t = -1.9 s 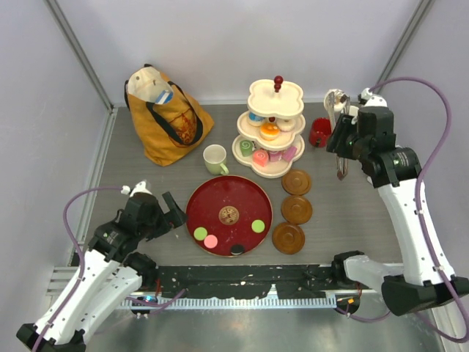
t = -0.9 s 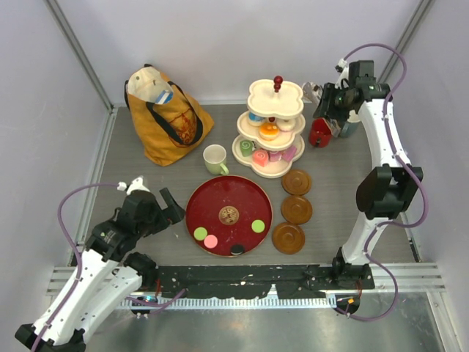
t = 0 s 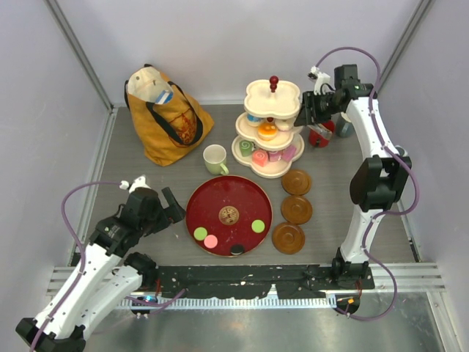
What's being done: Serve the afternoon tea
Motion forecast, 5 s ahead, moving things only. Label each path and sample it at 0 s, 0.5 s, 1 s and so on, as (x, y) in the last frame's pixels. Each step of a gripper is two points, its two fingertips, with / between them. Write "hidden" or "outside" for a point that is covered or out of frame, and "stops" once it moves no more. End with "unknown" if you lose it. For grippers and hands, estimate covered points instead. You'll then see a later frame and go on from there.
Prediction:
metal tongs: (309, 122) (308, 125) (308, 125) (311, 123) (300, 140) (283, 166) (263, 226) (242, 234) (232, 233) stops
robot's right gripper: (295, 125)/(303, 124) (294, 130)/(304, 128) (294, 130)/(306, 129) (296, 126)/(308, 127) (320, 123)/(334, 128) (293, 129)/(310, 129) (257, 239)/(267, 227) (247, 247)/(256, 234) (231, 242)/(239, 228) (238, 235)/(246, 221) (234, 242)/(240, 227)

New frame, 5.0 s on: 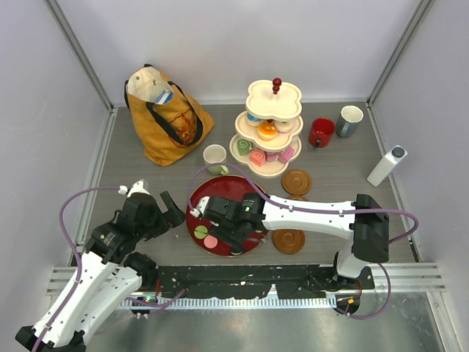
metal tongs: (231, 233) (232, 232) (234, 231) (234, 227) (233, 228) (234, 229) (234, 229) (234, 227) (248, 183) (270, 123) (273, 115)
green round cookie: (201, 232) (203, 228) (205, 224) (206, 218) (207, 218) (208, 216) (209, 214) (210, 211) (224, 160) (251, 90) (260, 89)
robot's right gripper: (234, 242)/(241, 226) (234, 244)/(240, 229) (237, 242)/(243, 227) (236, 235)/(245, 221) (233, 237)/(242, 223) (236, 237)/(244, 225) (236, 237)/(245, 226) (236, 236)/(244, 227) (238, 205)/(247, 198) (264, 134)/(276, 130) (267, 124)/(278, 122)

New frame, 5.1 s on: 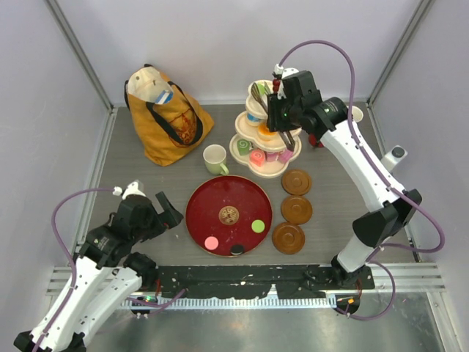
metal tongs: (273, 115) (271, 122) (270, 123) (253, 195) (242, 244) (243, 247) (242, 248) (241, 249) (241, 250) (244, 247) (242, 234)
green round cookie: (260, 89) (257, 101) stops
pink round cookie: (211, 243) (211, 243) (211, 243) (211, 243) (211, 243) (212, 242) (212, 242) (212, 241) (213, 239) (215, 232) (214, 217)
robot's right gripper: (268, 125)/(278, 123) (265, 133)/(279, 130) (268, 128)/(285, 125) (247, 206)/(259, 195) (243, 257)/(252, 245) (246, 255)/(255, 242) (252, 245)/(262, 232) (241, 255)/(250, 241) (242, 261)/(250, 247) (246, 259)/(253, 248) (243, 243)/(250, 234)

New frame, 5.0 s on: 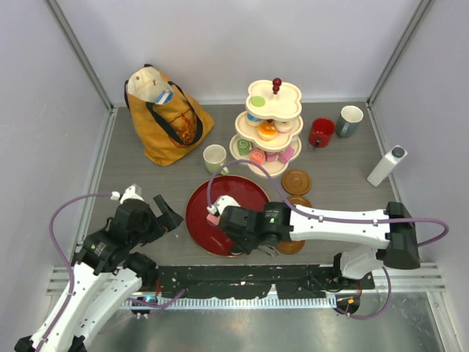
metal tongs: (242, 236) (261, 161) (295, 130) (295, 131) (299, 130) (285, 146) (272, 214) (279, 233) (279, 235) (278, 235) (274, 223)
pink round cookie: (213, 219) (238, 130) (278, 98) (280, 104) (280, 108) stops
green round cookie: hidden (258, 226) (258, 226) (258, 226) (258, 226) (258, 226) (258, 226) (258, 226) (258, 226) (258, 225) (253, 209)
robot's right gripper: (243, 244)/(250, 234) (257, 172)/(267, 167) (288, 139)/(299, 137) (288, 140)/(300, 139) (288, 141)/(303, 139) (285, 149)/(299, 144) (267, 223)/(278, 214) (280, 245)/(291, 235) (278, 246)/(290, 235) (279, 246)/(289, 236) (278, 241)/(287, 233)

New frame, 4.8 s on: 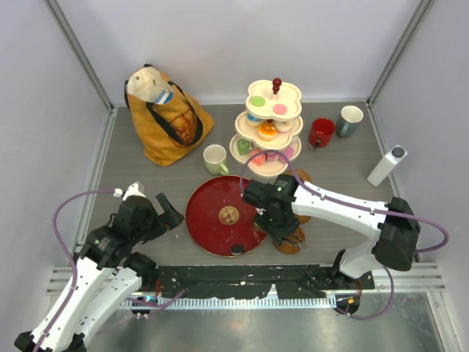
metal tongs: (278, 234) (269, 208) (278, 170) (301, 128) (302, 125) (303, 125) (306, 123) (280, 171) (263, 228) (263, 248) (262, 251)
green round cookie: (259, 223) (245, 190) (255, 144) (286, 97) (289, 98) (286, 103) stops
robot's right gripper: (280, 244)/(289, 236) (273, 231)/(281, 224) (268, 174)/(278, 169) (294, 137)/(305, 136) (294, 134)/(304, 134) (293, 134)/(307, 135) (295, 132)/(310, 132) (258, 182)/(271, 174) (261, 248)/(272, 237) (264, 264)/(275, 253) (263, 266)/(273, 257)

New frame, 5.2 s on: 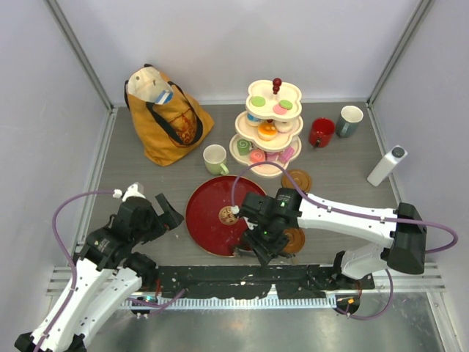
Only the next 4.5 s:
metal tongs: (262, 251) (255, 232) (272, 122) (302, 98) (303, 108) (305, 110) (322, 97) (339, 131) (339, 175) (333, 202)
black round cookie: (240, 249) (228, 222) (252, 85) (289, 70) (289, 87) (288, 91) stops
robot's right gripper: (264, 266)/(272, 257) (255, 244)/(264, 237) (262, 137)/(274, 134) (302, 96)/(313, 98) (293, 116)/(303, 118) (291, 118)/(305, 120) (304, 104)/(320, 107) (325, 143)/(341, 148) (326, 181)/(342, 187) (326, 209)/(343, 219)

